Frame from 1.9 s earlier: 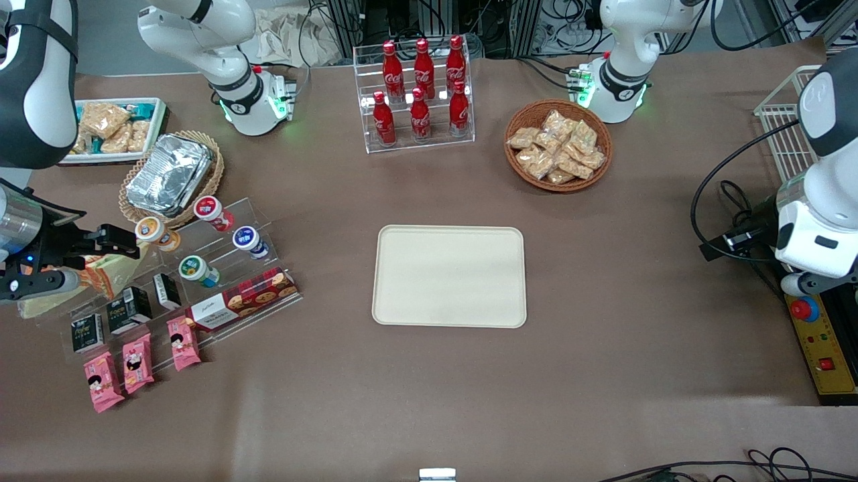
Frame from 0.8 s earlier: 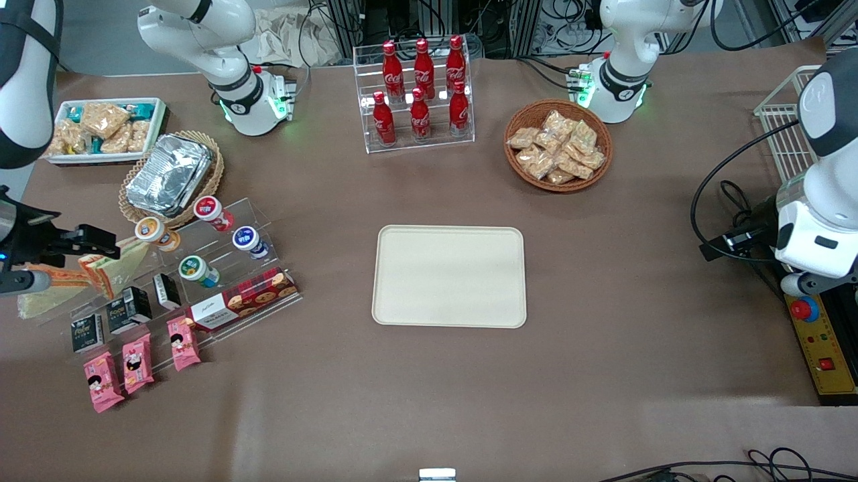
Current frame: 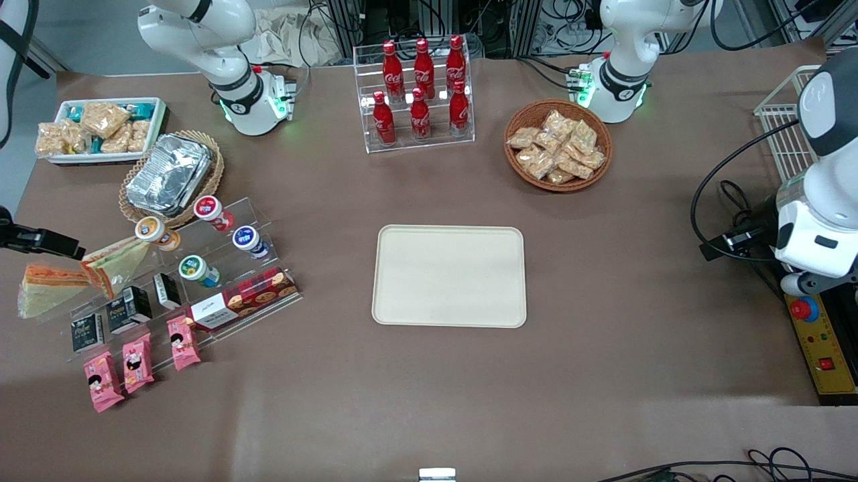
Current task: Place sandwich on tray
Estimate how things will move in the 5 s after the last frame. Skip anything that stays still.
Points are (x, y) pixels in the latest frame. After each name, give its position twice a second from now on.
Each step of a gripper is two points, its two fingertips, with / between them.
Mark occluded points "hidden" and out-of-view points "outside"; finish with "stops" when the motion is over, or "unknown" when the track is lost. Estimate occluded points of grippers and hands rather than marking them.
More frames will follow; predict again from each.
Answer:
wrapped triangular sandwich: (50, 288) (50, 288) (50, 288) (50, 288) (50, 288) (50, 288) (49, 288) (42, 293) (34, 300) (50, 299) (121, 302)
gripper: (33, 248)/(80, 255) (3, 233)/(41, 252) (7, 236)/(30, 268) (10, 254)/(28, 286) (19, 255)/(35, 287) (28, 263)/(43, 294) (43, 272)/(52, 296) (43, 280)/(49, 295) (33, 286)/(44, 299) (40, 281)/(57, 289) (108, 283)/(130, 285)

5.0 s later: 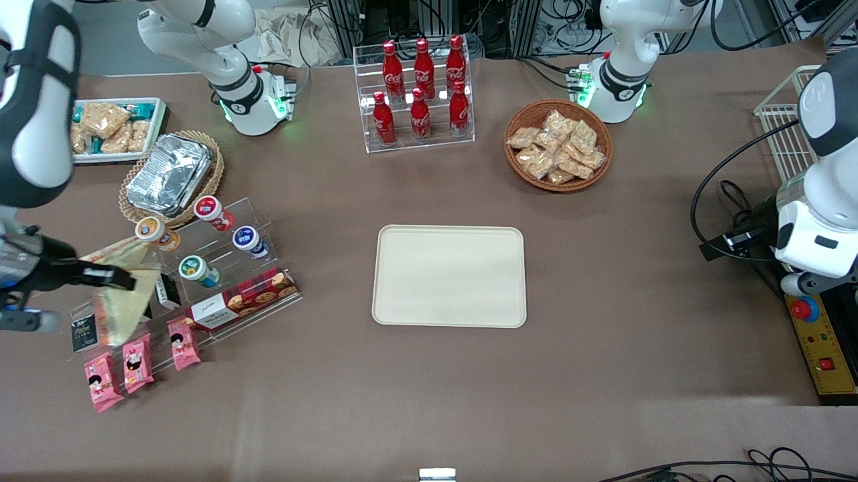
wrapped triangular sandwich: (125, 303) (235, 293) (336, 281) (406, 279) (439, 284) (449, 287) (446, 293) (442, 296) stops
gripper: (113, 283)/(135, 285) (226, 267)/(250, 261) (326, 254)/(346, 243) (385, 254)/(401, 240) (414, 278)/(424, 263) (428, 284)/(435, 269) (423, 292)/(428, 276) (416, 299)/(428, 273) (394, 297)/(416, 269) (387, 298)/(414, 269) (338, 303)/(375, 278)

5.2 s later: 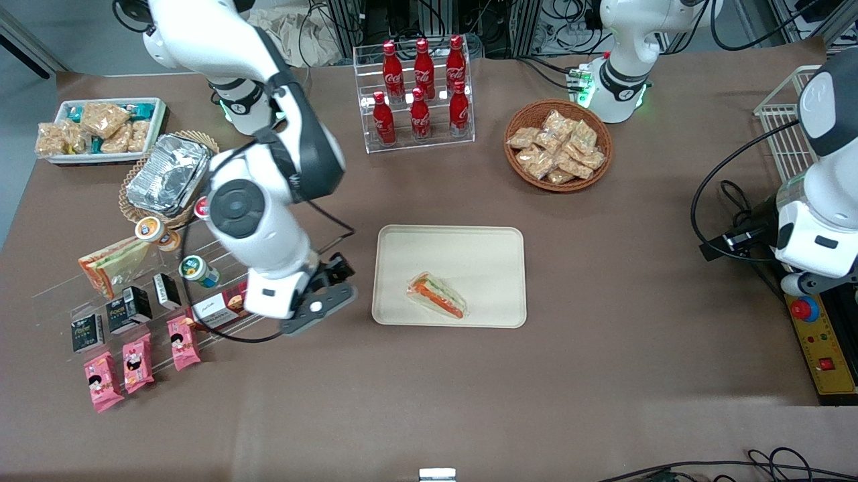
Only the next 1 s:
gripper: (304, 310)/(343, 286) (260, 317)/(304, 296) (199, 319)/(245, 303)

